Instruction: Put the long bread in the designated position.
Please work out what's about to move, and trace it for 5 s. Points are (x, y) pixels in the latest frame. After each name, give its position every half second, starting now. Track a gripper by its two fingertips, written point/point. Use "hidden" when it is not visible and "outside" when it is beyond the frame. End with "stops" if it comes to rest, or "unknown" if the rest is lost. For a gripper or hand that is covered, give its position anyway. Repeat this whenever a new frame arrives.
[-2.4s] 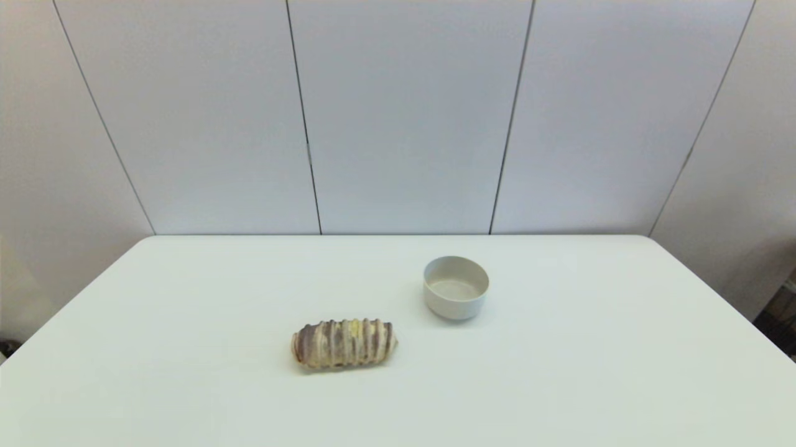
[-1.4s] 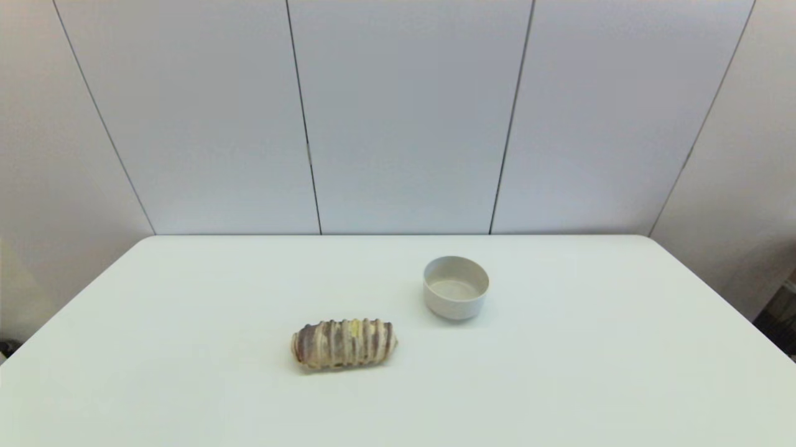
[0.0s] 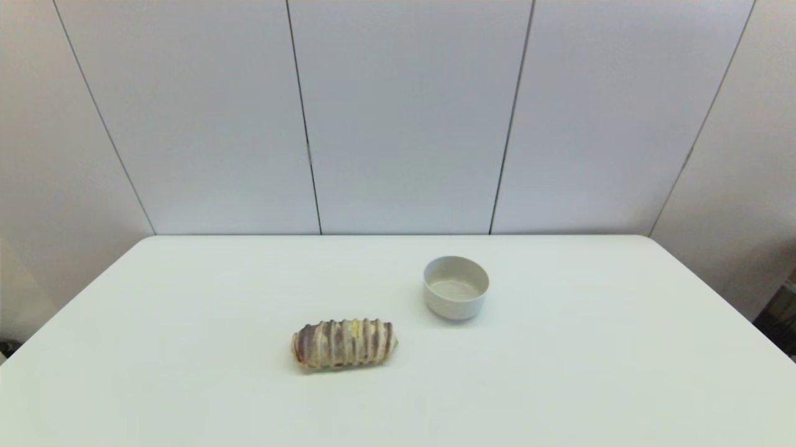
long striped bread: (345, 344) (345, 344) (345, 344) (345, 344) (344, 343) (344, 323) (362, 249) (421, 171) (465, 178) (460, 205) (454, 212)
robot's left gripper: outside (59, 162)/(124, 203) (240, 253)/(281, 288) (290, 307)/(330, 343) (311, 323)/(353, 356) (320, 326)/(347, 346) (349, 241)/(355, 244) (405, 147)/(412, 149) (465, 176)/(472, 178) (461, 209)/(468, 212) (446, 207)/(456, 210)

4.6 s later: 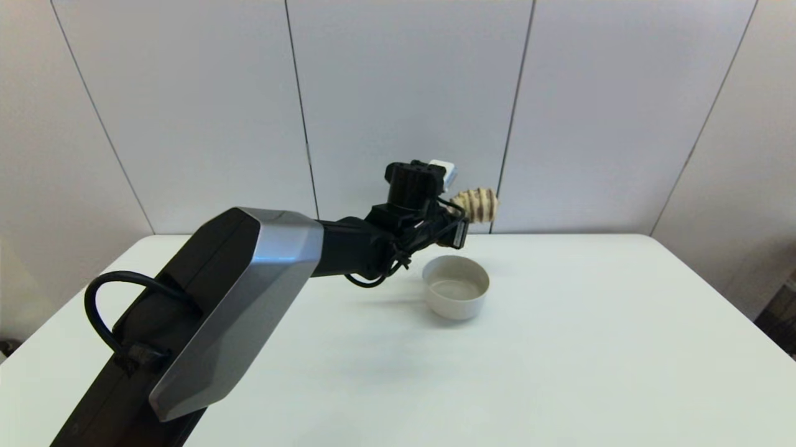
long striped bread: (458, 211) (453, 212) (451, 235) (450, 245) stops
robot's left gripper: (459, 211)/(465, 213) (441, 206)/(457, 211) (423, 201)/(456, 212) (411, 203)/(451, 217) (347, 243)/(390, 263) (206, 249)/(262, 265) (82, 180)/(160, 184) outside/(55, 102) outside outside outside

